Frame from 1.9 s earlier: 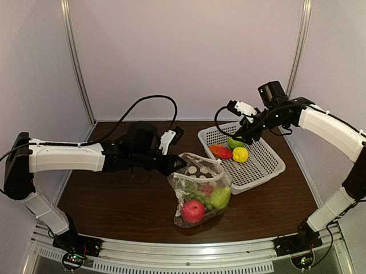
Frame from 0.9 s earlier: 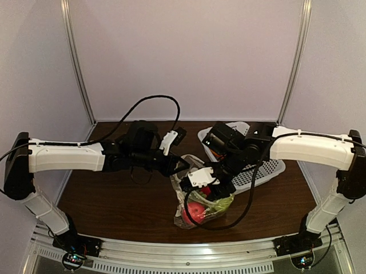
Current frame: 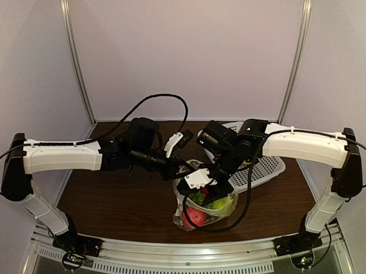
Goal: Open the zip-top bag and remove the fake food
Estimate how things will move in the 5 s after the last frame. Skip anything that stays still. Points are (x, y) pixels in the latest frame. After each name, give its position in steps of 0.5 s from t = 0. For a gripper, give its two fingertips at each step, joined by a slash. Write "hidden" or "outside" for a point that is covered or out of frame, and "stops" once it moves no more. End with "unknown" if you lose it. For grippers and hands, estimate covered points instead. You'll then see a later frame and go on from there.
clear zip-top bag: (204, 196) (196, 196) (195, 201) (191, 204) (191, 203) (195, 191) (194, 194) (195, 189) stops
red apple: (194, 217) (183, 215) (181, 216) (180, 218) (180, 215) (191, 199) (194, 178) (208, 145) (231, 153) (234, 158) (234, 159)
green grape bunch: (200, 199) (196, 202) hidden hidden hidden hidden (196, 195) stops
green pear: (221, 201) (213, 203) (215, 202) (212, 207) (212, 205) (218, 192) (215, 191) stops
dark red round fruit: (205, 191) hidden hidden hidden hidden hidden hidden (200, 184) stops
left gripper: (194, 170)/(193, 172) (196, 172)/(194, 174) (191, 177)/(190, 179) (181, 187)/(179, 190) (180, 186)/(179, 189) (183, 178)/(182, 180) (183, 178)/(182, 180) (184, 177)/(182, 179) (184, 177)/(182, 179) (184, 177)/(183, 179) (186, 174)/(185, 177)
right gripper: (192, 197)/(204, 204) (182, 204)/(196, 210) (176, 208)/(192, 216) (173, 211)/(190, 219) (173, 209)/(190, 217) (185, 194)/(199, 203) (187, 172)/(197, 184) (208, 137)/(212, 150) (229, 146)/(232, 156) (231, 151)/(234, 160) (228, 138)/(234, 146)

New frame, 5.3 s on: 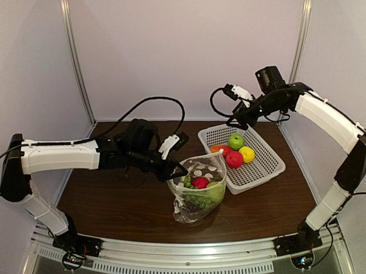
green grape bunch: (197, 193) (197, 193) (197, 193) (197, 193) (196, 193) (195, 193) (196, 187) (200, 174) (199, 170) (214, 166) (234, 162)
right gripper: (226, 123)/(236, 127) (199, 151)/(201, 161) (195, 162)/(200, 170) (192, 173)/(199, 180) (190, 183)/(200, 190) (190, 192)/(200, 197) (195, 184)/(201, 187) (198, 163)/(202, 166) (196, 155)/(199, 157) (212, 151)/(215, 154) (234, 149)/(236, 152)

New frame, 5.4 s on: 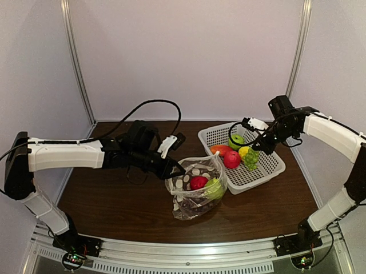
green grape bunch: (250, 158) (250, 161) (249, 165) (246, 167) stops
green pear: (214, 188) (214, 188) (215, 188) (215, 188) (215, 189) (216, 190) (216, 190) (215, 190) (215, 191) (212, 187) (207, 181)
left gripper: (186, 171)/(185, 174) (186, 172)/(185, 174) (187, 171)/(186, 173) (188, 170)/(187, 172) (190, 170)/(188, 172) (193, 170)/(192, 173) (195, 173)/(193, 175) stops
right gripper: (251, 147)/(253, 150) (251, 152)/(253, 155) (247, 157)/(250, 161) (238, 151)/(244, 156) (226, 146)/(233, 151) (206, 169)/(210, 175) (208, 182)/(216, 188) (207, 186)/(219, 194) (206, 189)/(219, 197) (204, 184)/(215, 194) (202, 175)/(211, 190)

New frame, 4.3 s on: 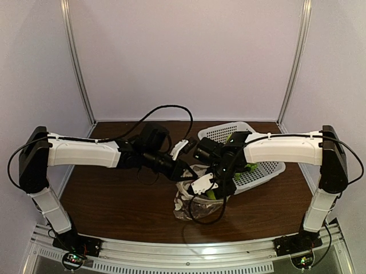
green pear: (214, 191) (209, 183) (212, 176) (236, 161) (238, 168) (235, 172) (236, 176) stops
right gripper: (206, 190)/(218, 198) (203, 178)/(212, 191) (208, 169)/(215, 185) (232, 154)/(237, 169) (233, 162)/(237, 175) (229, 165)/(233, 178) (228, 159)/(233, 171) (217, 160)/(225, 162) (205, 172)/(212, 178) (200, 186)/(208, 194) (200, 195)/(208, 202)

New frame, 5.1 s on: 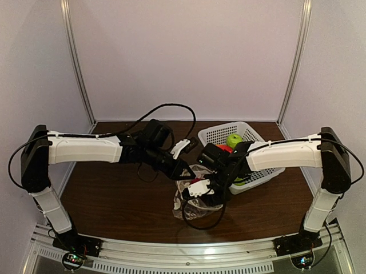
clear zip-top bag: (199, 192) (199, 191) (199, 191) (198, 192) (197, 192) (197, 189) (198, 185) (199, 185) (199, 185) (196, 184) (194, 183)
purple grape bunch: (201, 200) (201, 199) (200, 198) (199, 200) (199, 198) (199, 191) (200, 183) (202, 176) (201, 171) (197, 171) (198, 167)
dark red round fruit: (198, 186) (198, 185) (198, 185) hidden hidden hidden hidden hidden (207, 189) (201, 186) (198, 181)
left gripper: (196, 176)/(194, 178) (195, 175)/(194, 178) (194, 176)/(193, 178) (192, 177)/(191, 180) (190, 177)/(189, 180) (188, 175)/(187, 177) (187, 171)/(186, 173) (186, 170)/(185, 172) (185, 169)/(184, 171) (184, 166)/(183, 168) (182, 164)/(181, 166)
right gripper: (200, 197)/(208, 204) (200, 185)/(206, 190) (199, 182)/(204, 185) (197, 192)/(203, 196) (198, 194)/(202, 197) (199, 187)/(202, 190) (202, 179)/(205, 182) (202, 172)/(206, 175) (201, 166)/(204, 168) (192, 163)/(196, 165) (199, 158)/(202, 160)

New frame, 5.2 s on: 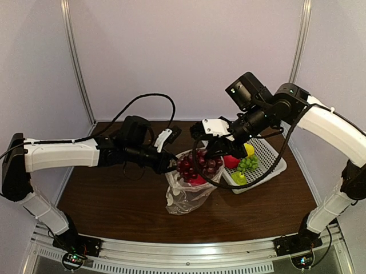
clear zip-top bag: (193, 182) (193, 182) (193, 182) (193, 181) (193, 181) (193, 182) (194, 181) (197, 183) (194, 187) (189, 191) (185, 196)
purple grape bunch: (199, 165) (196, 165) (206, 153) (237, 154) (254, 160) (256, 169) (257, 172) stops
dark red round fruit: (197, 179) (197, 179) (197, 180) (196, 179) (196, 178) (196, 179) (197, 178) (200, 180) (197, 184) (190, 188) (184, 192)
left gripper: (181, 164)/(180, 167) (181, 166)/(180, 168) (183, 168)/(181, 170) (184, 170)/(182, 172) (184, 171)/(183, 174) (184, 172)/(183, 174) (186, 171)/(185, 173) (189, 168)/(188, 171) (187, 170)/(186, 173) (183, 174)/(182, 176) (180, 177)/(178, 179)
right gripper: (204, 156)/(206, 158) (204, 151)/(206, 153) (216, 138)/(219, 140) (242, 141)/(245, 144) (257, 150)/(260, 152) (258, 154)/(262, 160) (250, 145)/(256, 150) (219, 148)/(223, 158) (204, 160)/(207, 171) (195, 173)/(201, 183) (187, 186)/(194, 195)

